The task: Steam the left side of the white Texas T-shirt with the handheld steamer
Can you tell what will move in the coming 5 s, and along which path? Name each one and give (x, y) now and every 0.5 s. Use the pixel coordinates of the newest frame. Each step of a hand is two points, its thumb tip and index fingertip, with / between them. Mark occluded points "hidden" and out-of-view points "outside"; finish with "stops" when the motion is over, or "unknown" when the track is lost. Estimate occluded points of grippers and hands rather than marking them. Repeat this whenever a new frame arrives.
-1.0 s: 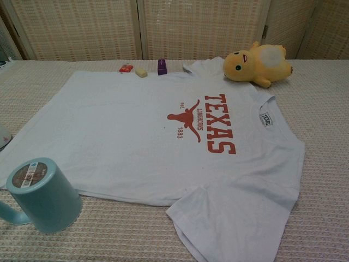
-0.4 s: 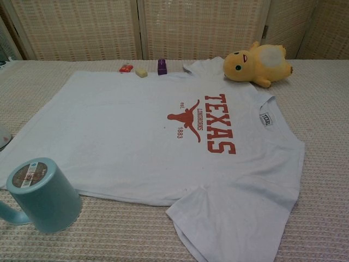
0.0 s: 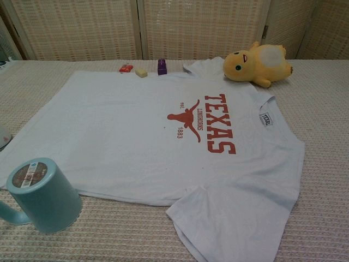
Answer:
white handheld steamer: (2, 136) (2, 136) (2, 135) (3, 130) (6, 111) (16, 86) (63, 95) (93, 109) (87, 117) (46, 120) (10, 117)
left robot hand: outside outside outside outside outside outside (41, 100)/(50, 69) (75, 112)/(82, 86) (68, 119)/(75, 96) (34, 124)/(40, 100) outside
right robot hand: outside outside outside outside outside (341, 160)/(304, 139) (306, 176)/(259, 161) (293, 175)/(250, 160) (285, 182)/(243, 169) (287, 181)/(245, 170) (291, 182)/(247, 170)

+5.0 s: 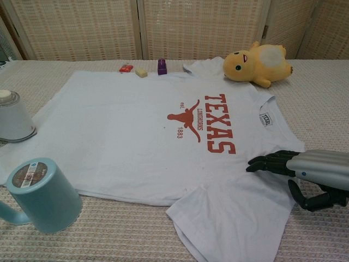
white handheld steamer: (10, 117) (79, 103) (103, 117) (49, 105) (43, 100) (111, 123) (99, 129) (51, 123) (22, 111) (14, 109) (16, 112)
left robot hand: outside (59, 108)/(65, 81) (85, 120)/(91, 97) (32, 112)/(32, 90) (24, 109)/(25, 86) (92, 127)/(99, 102) (80, 131)/(88, 107) (38, 130)/(42, 105) outside outside outside
right robot hand: (291, 182)/(247, 170) (293, 178)/(249, 165) (291, 180)/(247, 168) (287, 181)/(243, 169) (287, 180)/(243, 166) (293, 180)/(247, 166) (291, 181)/(246, 167) (286, 179)/(241, 166) (292, 162)/(244, 147) (315, 136)/(267, 114) (344, 111)/(298, 85)

